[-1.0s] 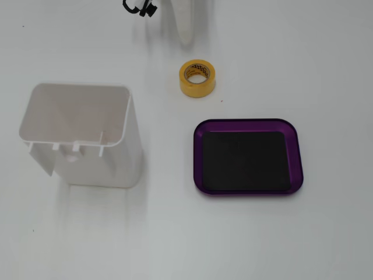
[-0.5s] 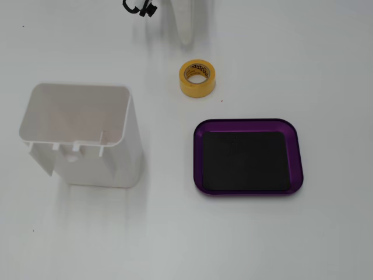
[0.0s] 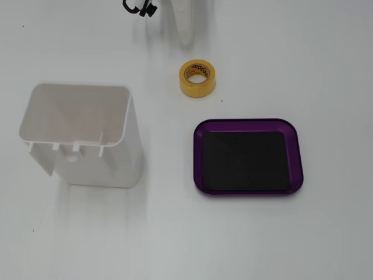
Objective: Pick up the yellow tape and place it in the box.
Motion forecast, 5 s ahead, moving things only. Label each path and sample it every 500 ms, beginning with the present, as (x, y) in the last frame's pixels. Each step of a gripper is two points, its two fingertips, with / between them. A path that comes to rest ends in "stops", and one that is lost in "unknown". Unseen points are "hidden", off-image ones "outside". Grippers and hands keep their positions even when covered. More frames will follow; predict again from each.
yellow tape roll: (197, 78) (197, 78) (197, 78) (197, 78) (202, 75) (223, 60) (244, 45) (247, 85) (251, 124) (253, 140) (254, 146)
white robot gripper: (186, 44)/(186, 42) (186, 44)/(186, 42) outside (201, 69)/(199, 62) (202, 73)/(201, 68) (222, 60)/(221, 54) (241, 47)/(240, 41) (244, 84)/(243, 78) (247, 121)/(246, 116) (253, 118)/(249, 115) (260, 103)/(251, 103)

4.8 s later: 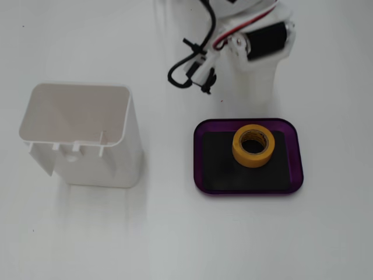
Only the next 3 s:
white robot gripper: (260, 103)/(251, 103) outside (166, 19)/(166, 16) (169, 34)/(169, 32) (171, 45)/(171, 42) stops

